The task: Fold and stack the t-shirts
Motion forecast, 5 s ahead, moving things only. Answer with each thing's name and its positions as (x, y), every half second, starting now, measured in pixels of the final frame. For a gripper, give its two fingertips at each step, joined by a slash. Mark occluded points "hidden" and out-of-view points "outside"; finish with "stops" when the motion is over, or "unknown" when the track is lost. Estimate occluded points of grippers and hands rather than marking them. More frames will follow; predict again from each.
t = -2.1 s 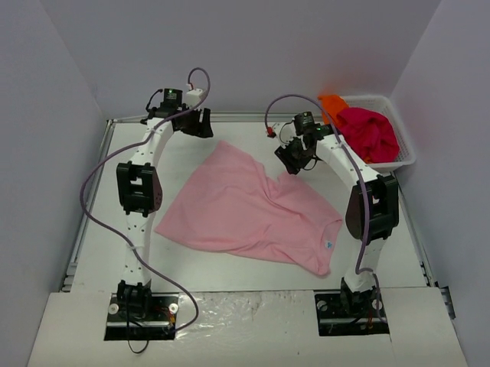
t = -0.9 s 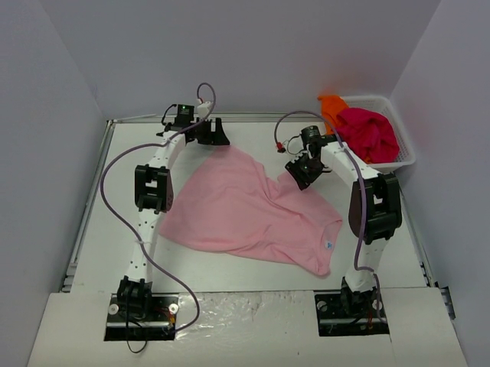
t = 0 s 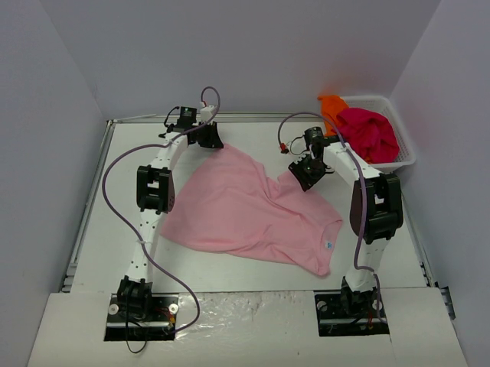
pink t-shirt: (247, 211) (247, 213) (241, 213) (241, 217) (240, 218) (240, 219) (240, 219) (237, 222) (234, 225) stops
robot's left gripper: (224, 147)/(225, 147) (217, 150)/(218, 150) (192, 154)/(193, 154) (186, 174)/(187, 174) (184, 176)/(185, 176) (184, 176)/(185, 176) (183, 175)/(184, 176) (180, 176)/(182, 177) (179, 176)/(180, 177) stops
robot's right gripper: (304, 190)/(309, 185) (314, 187)/(321, 182) (305, 182)/(311, 178) (297, 174)/(301, 171) (296, 180)/(300, 177) (295, 190)/(297, 189) (295, 187)/(296, 186) (282, 231)/(284, 226) (295, 203)/(299, 196) (285, 209)/(288, 204) (288, 211)/(289, 209)

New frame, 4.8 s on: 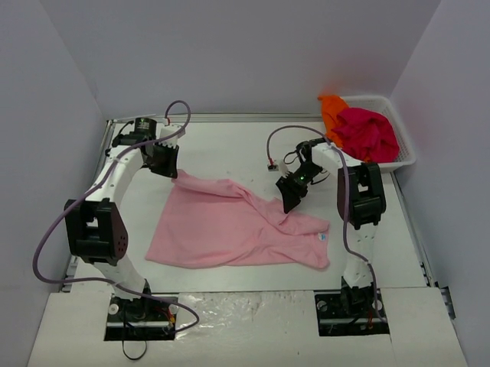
pink t-shirt: (233, 226) (234, 226) (234, 224) (235, 223) (235, 218) (225, 179) (234, 173) (234, 179) (232, 166) (235, 133) (240, 120)
robot's left gripper: (176, 176)/(177, 177) (175, 176)/(176, 176) (174, 176)/(175, 177) (175, 176)/(176, 177) (172, 170)/(173, 170) (154, 128)/(156, 129) (136, 149)/(138, 150) (127, 121)/(129, 121) (153, 124)/(155, 124) (151, 84)/(152, 84) (130, 128)/(132, 128)
robot's right gripper: (285, 212)/(288, 207) (290, 207)/(291, 206) (291, 202)/(292, 201) (292, 202)/(292, 202) (293, 171)/(294, 170) (306, 119)/(308, 118) (331, 133)/(333, 131) (329, 104)/(331, 102) (304, 105)/(306, 104) (305, 72)/(307, 71) (330, 91)/(332, 90)

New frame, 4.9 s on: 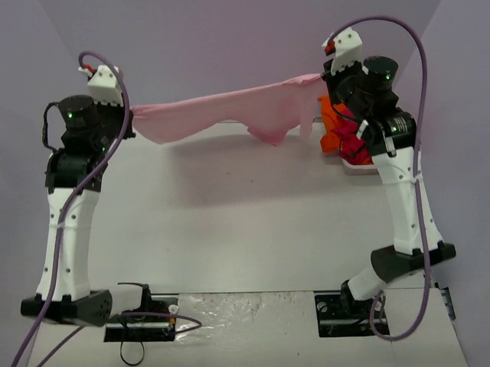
pink t-shirt: (240, 110) (240, 147) (240, 182) (242, 201) (245, 203) (245, 203) (245, 203) (245, 200) (244, 196) (244, 183) (244, 181)
robot's left gripper: (130, 111)/(132, 112) (126, 159)/(128, 159) (134, 119)/(136, 120) (155, 143)/(174, 148) (151, 146)/(175, 153) (166, 170)/(167, 171) (174, 171)/(175, 171) (173, 171)/(174, 172) (173, 163)/(174, 163) (178, 150)/(179, 150) (182, 147)/(183, 147)
robot's right gripper: (326, 74)/(329, 73) (340, 118)/(342, 117) (316, 80)/(318, 79) (279, 128)/(299, 119) (286, 149)/(305, 139) (295, 147)/(296, 146) (286, 156)/(287, 156) (285, 159)/(286, 158) (287, 155)/(289, 154) (286, 144)/(288, 143) (285, 143)/(286, 142)

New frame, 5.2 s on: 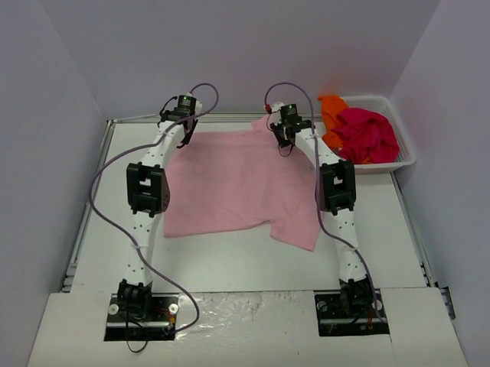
robot's left gripper: (172, 138)/(180, 141) (140, 133)/(160, 143) (133, 187)/(152, 203) (148, 206)/(162, 224) (159, 216)/(170, 235) (159, 218)/(168, 234) (161, 222)/(168, 235) (164, 233)/(165, 234) (171, 220)/(172, 221) (163, 224)/(163, 226) (160, 221)/(161, 222)
robot's right gripper: (281, 143)/(286, 140) (287, 143)/(300, 134) (297, 206)/(309, 193) (301, 213)/(314, 202) (302, 213)/(315, 202) (302, 212)/(315, 202) (303, 211)/(317, 201) (304, 211)/(318, 201) (306, 212)/(319, 200) (310, 227)/(317, 209) (311, 242)/(313, 223)

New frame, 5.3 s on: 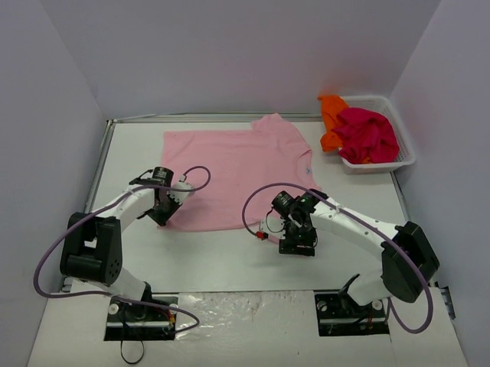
robot's left gripper: (161, 224)/(162, 224) (161, 224)/(162, 225) (161, 223)/(162, 224) (162, 223)/(163, 224) (161, 222)/(162, 222) (157, 220)/(159, 220) (155, 220)/(156, 221) (152, 217)/(153, 218) (152, 212)/(153, 213) (149, 203)/(151, 204) (152, 198)/(153, 199)
robot's right gripper: (307, 254)/(307, 236) (304, 260)/(304, 243) (301, 258)/(302, 243) (303, 253)/(303, 247) (303, 248)/(303, 246) (301, 236)/(301, 234) (303, 230)/(303, 228) (308, 213)/(308, 211) (306, 200)/(306, 199) (302, 186)/(303, 185) (298, 178)/(299, 176)

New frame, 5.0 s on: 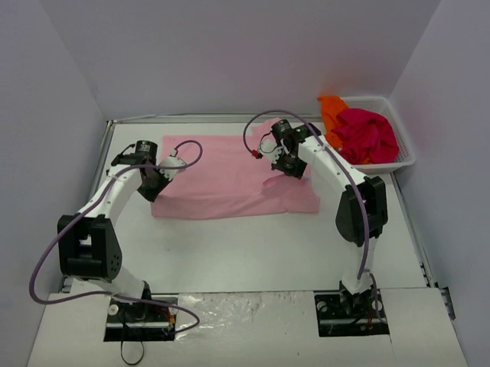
robot's left gripper: (152, 198)/(153, 199) (153, 192)/(154, 193) (153, 188)/(157, 192) (145, 172)/(153, 179) (151, 198)/(153, 200) (150, 210)/(154, 215) (150, 207)/(155, 213) (153, 210)/(157, 217) (154, 211)/(155, 212) stops
robot's right gripper: (298, 178)/(299, 176) (298, 176)/(298, 175) (293, 177)/(296, 171) (291, 169)/(298, 159) (304, 186)/(309, 179) (306, 203)/(311, 195) (303, 202)/(309, 194) (303, 201)/(309, 193) (304, 202)/(310, 193) (310, 213)/(316, 203) (313, 214)/(318, 206)

